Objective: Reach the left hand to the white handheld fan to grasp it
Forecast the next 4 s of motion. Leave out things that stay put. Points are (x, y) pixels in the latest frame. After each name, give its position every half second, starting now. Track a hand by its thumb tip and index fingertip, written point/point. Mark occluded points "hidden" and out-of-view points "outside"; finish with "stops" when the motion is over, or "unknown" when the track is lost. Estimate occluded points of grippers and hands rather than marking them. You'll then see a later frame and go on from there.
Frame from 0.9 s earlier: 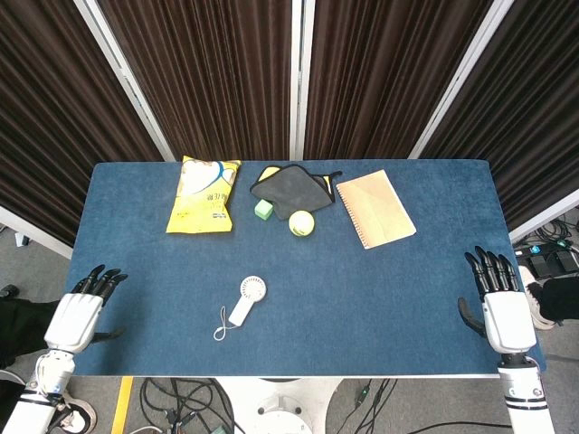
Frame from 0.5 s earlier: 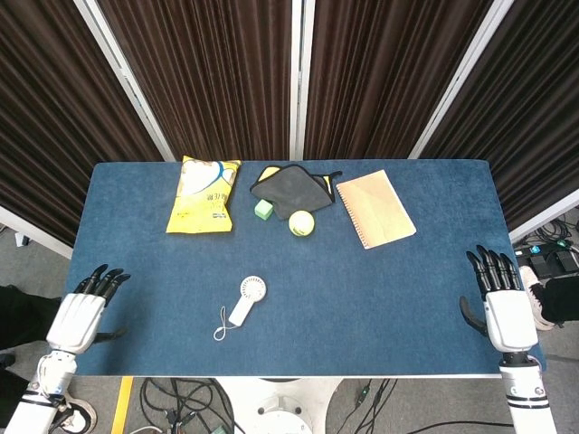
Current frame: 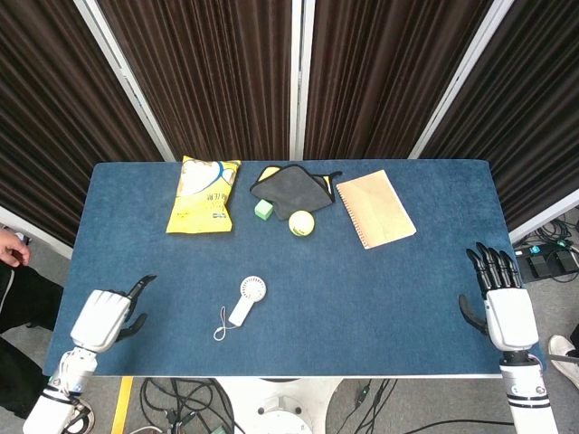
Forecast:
left robot hand: (147, 315)/(156, 276) (185, 329)/(202, 295) (212, 333)/(231, 304) (224, 332)/(244, 306) (225, 332)/(245, 302) (225, 331)/(245, 300) (224, 330)/(245, 299) (210, 317)/(229, 285) (161, 312)/(169, 264)
human hand: (17, 264)/(26, 264) (6, 299)/(13, 300) (4, 305)/(14, 305) (16, 284)/(27, 280) (16, 299)/(24, 290) outside (10, 278)/(8, 270) (3, 309)/(5, 309) outside

